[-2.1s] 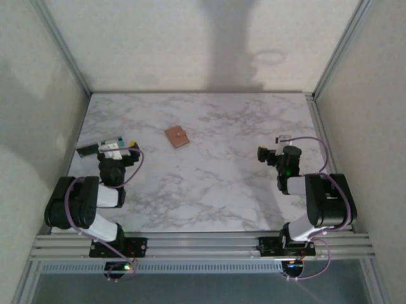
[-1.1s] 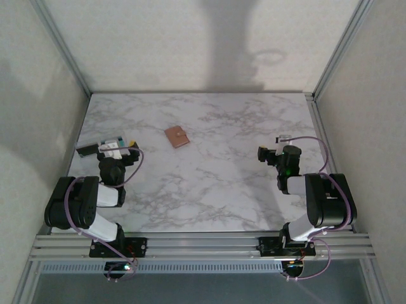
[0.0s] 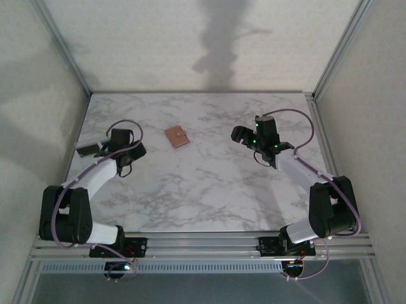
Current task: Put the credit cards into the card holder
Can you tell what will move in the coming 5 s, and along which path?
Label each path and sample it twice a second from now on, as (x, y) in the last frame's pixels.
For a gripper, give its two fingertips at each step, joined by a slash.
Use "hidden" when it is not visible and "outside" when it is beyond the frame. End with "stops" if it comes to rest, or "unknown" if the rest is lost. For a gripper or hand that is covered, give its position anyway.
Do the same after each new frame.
brown leather card holder: (177, 136) (177, 136) (177, 136) (177, 136) (177, 136) (177, 136) (174, 136) (175, 141) (190, 172) (200, 191) (201, 193)
clear acrylic stand with cards: (103, 153) (103, 153) (104, 153) (111, 152) (118, 152) stops
black credit card: (88, 150) (88, 150) (89, 150) (96, 149) (103, 149) stops
robot's left gripper: (124, 157)/(139, 149) (125, 153)/(135, 148) (126, 152)/(133, 149) (140, 150)/(145, 148) (152, 149)/(160, 146) (100, 147)/(115, 133) (72, 166)/(81, 144) (84, 173)/(91, 152) (98, 169)/(105, 150) (86, 158)/(95, 138) (83, 150)/(92, 131)
robot's right gripper: (236, 133)/(253, 139) (234, 129)/(251, 136) (233, 131)/(250, 137) (229, 134)/(245, 141) (200, 143)/(212, 146) (187, 137)/(193, 142) (181, 138)/(184, 140) (181, 141)/(181, 141) (198, 165)/(198, 165) (211, 186)/(221, 188) (167, 150)/(178, 150)

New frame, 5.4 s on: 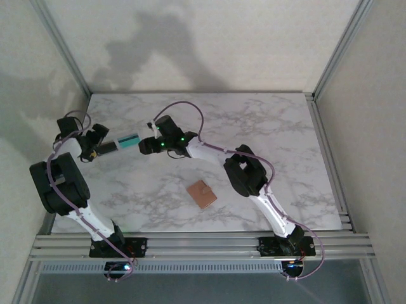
clear acrylic stand with cards: (119, 152) (139, 150) (163, 153) (178, 154) (193, 155) (206, 156) stops
black credit card: (106, 148) (127, 144) (151, 145) (166, 146) (181, 147) (193, 148) stops
robot's left gripper: (97, 151)/(107, 133) (117, 148)/(129, 132) (143, 145)/(157, 133) (174, 145)/(188, 135) (181, 146)/(197, 136) (168, 138)/(185, 129) (177, 191)/(188, 187) (185, 191)/(194, 188) (184, 190)/(192, 186) (186, 191)/(192, 188) (192, 187)/(192, 187)
robot's right gripper: (142, 147)/(153, 144) (154, 154)/(166, 151) (175, 162)/(187, 159) (206, 157)/(219, 156) (220, 151)/(233, 150) (218, 156)/(231, 154) (216, 199)/(223, 197) (210, 202)/(217, 200) (203, 203)/(207, 203) (204, 201)/(209, 200) (203, 201)/(211, 199)

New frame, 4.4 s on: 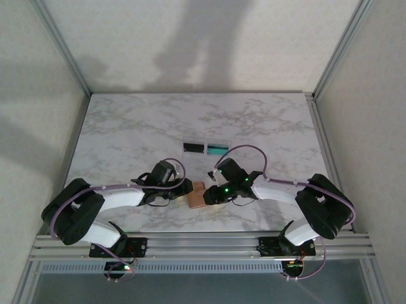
brown leather card holder: (197, 194) (200, 194) (199, 194) (198, 193) (196, 195) (195, 196) (201, 197) (206, 197) (212, 197) stops
robot's left gripper: (185, 191)/(192, 188) (192, 188)/(192, 188) (191, 187)/(191, 187) (189, 186)/(189, 186) (183, 190)/(191, 186) (181, 193)/(195, 187) (178, 190)/(192, 184) (180, 193)/(191, 188) (189, 192)/(198, 188) (199, 195)/(200, 195) (201, 192)/(201, 192)
robot's right gripper: (204, 201)/(210, 200) (202, 201)/(209, 200) (196, 198)/(207, 193) (201, 192)/(201, 192) (213, 192)/(213, 192) (201, 189)/(201, 189) (202, 186)/(202, 186) (220, 190)/(220, 190) (241, 199)/(245, 199) (234, 191)/(247, 190) (219, 190)/(239, 187)

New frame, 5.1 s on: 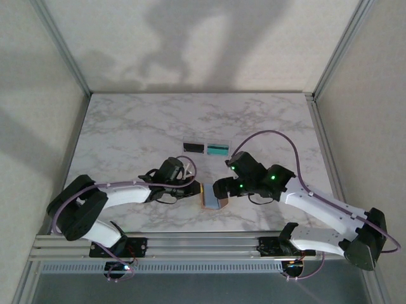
robot's right gripper: (217, 190)/(236, 186) (207, 198)/(223, 195) (205, 199)/(218, 197) (208, 199)/(217, 198) (220, 197)/(232, 195) (206, 196)/(220, 190) (207, 200)/(222, 196) (206, 200)/(222, 196) (209, 202)/(222, 198) (223, 195)/(237, 192) (222, 185)/(240, 181)

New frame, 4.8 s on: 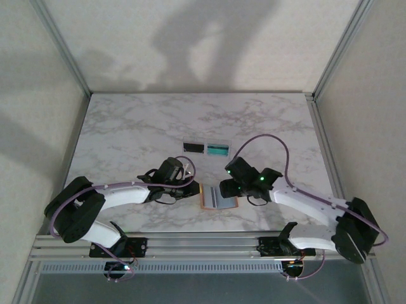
clear acrylic stand with cards: (206, 156) (206, 156) (206, 156) (206, 156) (206, 156) (206, 156) (206, 156) (206, 154) (206, 150) (206, 146) (207, 146)
black credit card: (193, 148) (193, 148) (193, 148) (193, 148) (193, 148) (193, 148) (193, 148) (196, 144) (200, 139) (204, 134) (204, 133)
robot's left gripper: (200, 190)/(200, 190) (195, 192)/(198, 191) (195, 192)/(196, 192) (196, 189)/(198, 189) (184, 172)/(192, 170) (176, 172)/(181, 170) (183, 179)/(188, 176) (191, 167)/(195, 165) (197, 152)/(201, 150) (196, 148)/(201, 146) (178, 154)/(187, 151)
robot's right gripper: (225, 189)/(242, 186) (220, 190)/(237, 187) (215, 191)/(224, 190) (220, 199)/(230, 199) (221, 167)/(236, 165) (218, 136)/(234, 133) (217, 135)/(231, 133) (216, 139)/(228, 139) (219, 144)/(231, 145) (225, 144)/(239, 145) (204, 131)/(218, 123)

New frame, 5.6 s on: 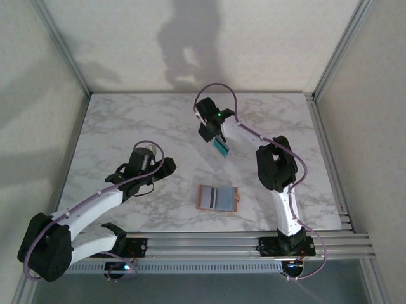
clear acrylic stand with cards: (207, 146) (209, 144) (211, 142) stops
black credit card: (206, 132) (208, 130) (212, 128) (214, 126) (214, 124) (209, 132) (184, 160) (174, 172) stops
robot's left gripper: (161, 169)/(172, 164) (161, 171)/(172, 166) (162, 175)/(173, 169) (164, 174)/(174, 169) (165, 169)/(175, 163) (159, 163)/(170, 150) (159, 167)/(165, 151) (164, 164)/(165, 162) (165, 169)/(168, 160) (171, 173)/(174, 163) (177, 170)/(177, 170)
robot's right gripper: (208, 134)/(221, 124) (212, 130)/(223, 121) (215, 125)/(220, 121) (214, 124)/(216, 123) (213, 122)/(213, 122) (212, 129)/(212, 129) (190, 166)/(190, 166) (176, 175)/(176, 175) (180, 174)/(180, 174) (182, 170)/(182, 170) (181, 181)/(188, 168)

